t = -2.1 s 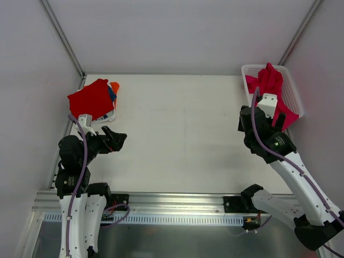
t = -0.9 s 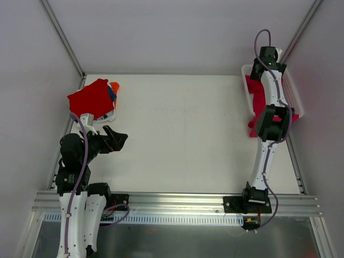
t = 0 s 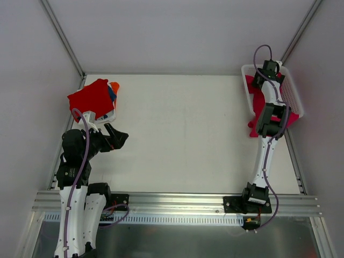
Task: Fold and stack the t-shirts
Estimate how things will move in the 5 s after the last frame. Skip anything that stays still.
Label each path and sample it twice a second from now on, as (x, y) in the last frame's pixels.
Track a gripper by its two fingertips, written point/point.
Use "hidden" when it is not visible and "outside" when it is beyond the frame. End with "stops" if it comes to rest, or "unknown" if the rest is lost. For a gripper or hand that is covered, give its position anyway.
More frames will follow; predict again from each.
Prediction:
crimson pink t-shirt: (270, 104) (270, 104) (270, 104) (270, 104) (270, 104) (270, 104) (270, 104) (259, 107) (224, 117) (189, 127) (165, 136)
robot's right gripper: (259, 86)/(275, 91) (264, 84)/(280, 89) (267, 81)/(283, 86) (268, 75)/(284, 81) (268, 77)/(284, 82) (267, 81)/(282, 85) (277, 83)/(278, 84) (274, 88)/(274, 88) (238, 35)/(239, 35) (182, 65)/(182, 65) (186, 95)/(186, 95)

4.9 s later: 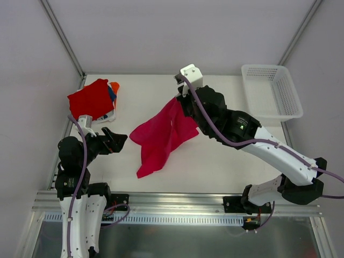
crimson pink t-shirt: (163, 134) (168, 140) (164, 144) (158, 148) (155, 150) (156, 150) (157, 153) stops
robot's left gripper: (110, 136)/(126, 134) (116, 137)/(130, 136) (134, 141)/(143, 150) (129, 145)/(140, 157) (114, 141)/(130, 154) (120, 108)/(136, 107) (173, 112)/(187, 114) (170, 117)/(185, 119) (168, 116)/(183, 120) (169, 115)/(180, 118) (172, 116)/(175, 117)
robot's right gripper: (184, 93)/(184, 93) (192, 103)/(192, 103) (161, 93)/(162, 93) (125, 144)/(125, 143) (147, 146)/(147, 146) (168, 163)/(168, 163) (191, 174)/(191, 174) (190, 186)/(191, 186) (193, 184)/(193, 184) stops

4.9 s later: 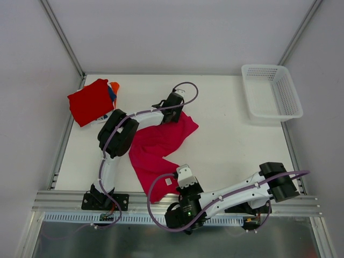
robot's left gripper: (171, 116)/(176, 117) (167, 114)/(179, 118) (170, 113)/(181, 118) (177, 116)/(183, 119) (169, 111)/(175, 114) (169, 108)/(175, 111) (167, 106)/(173, 109) (168, 108)/(173, 110) (168, 109)/(173, 112) (169, 111)/(175, 114) (171, 110)/(176, 113)

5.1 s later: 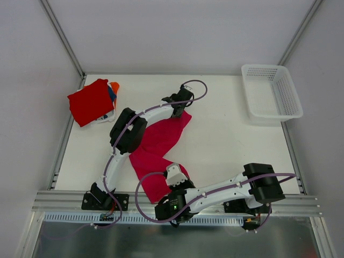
crimson pink t-shirt: (157, 152) (157, 152) (157, 151) (158, 149) (164, 145) (169, 141) (167, 135) (215, 138) (243, 138) (220, 168) (162, 167)
robot's left gripper: (171, 111)/(175, 113) (170, 110)/(173, 112) (171, 111)/(171, 111) (166, 106)/(167, 106) (154, 76)/(155, 76) (129, 81)/(130, 81) (88, 88)/(88, 88) (127, 109)/(127, 109) (140, 117)/(140, 117) (154, 117)/(154, 117) (140, 111)/(140, 111)
robot's right gripper: (191, 182)/(191, 181) (191, 182)/(191, 182) (191, 182)/(191, 182) (190, 180)/(190, 180) (185, 173)/(185, 173) (198, 140)/(198, 140) (263, 105)/(263, 105) (277, 118)/(278, 118) (328, 110)/(328, 110) (272, 145)/(272, 145) (161, 115)/(161, 115)

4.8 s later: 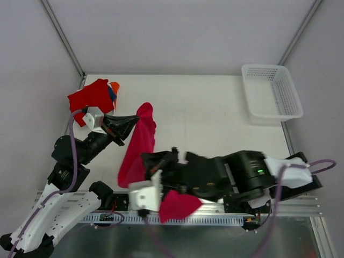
crimson pink t-shirt: (154, 173) (171, 160) (187, 147) (191, 134) (192, 132) (190, 138) (185, 142) stops
robot's left gripper: (139, 115)/(139, 116) (144, 110)/(145, 110) (148, 118)/(148, 118) (135, 115)/(135, 115) (118, 107)/(118, 107) (107, 124)/(128, 120) (141, 107)/(160, 108) (162, 110)/(179, 113) (162, 111)/(178, 114) (161, 114)/(174, 116) (163, 114)/(170, 115)
robot's right gripper: (143, 152)/(143, 152) (219, 96)/(219, 95) (212, 125)/(212, 125) (249, 108)/(249, 108) (264, 108)/(264, 108) (263, 135)/(263, 135) (256, 136)/(256, 136) (251, 136)/(251, 136) (250, 136)/(250, 136) stops

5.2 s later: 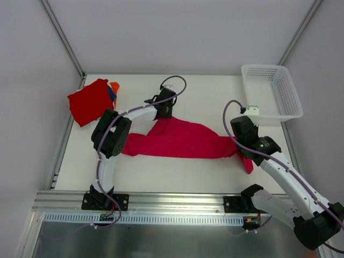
crimson pink t-shirt: (184, 142) (184, 142) (173, 132) (174, 133) (173, 166) (172, 181) (170, 169) (171, 151) (170, 140) (170, 134) (170, 133)
robot's left gripper: (164, 115)/(169, 115) (165, 114)/(165, 114) (152, 102)/(152, 102) (113, 99)/(113, 99) (74, 128)/(74, 128) (45, 150)/(46, 150) (104, 125)/(104, 125) (128, 107)/(129, 106) (130, 92)/(130, 92) (117, 83)/(134, 79) (130, 100)/(150, 97)
robot's right gripper: (248, 136)/(248, 136) (247, 136)/(247, 136) (241, 126)/(242, 126) (251, 124)/(251, 124) (272, 158)/(272, 158) (298, 171)/(298, 171) (243, 132)/(243, 132) (238, 112)/(238, 112) (231, 96)/(231, 96) (223, 87)/(239, 84) (216, 100)/(238, 100)

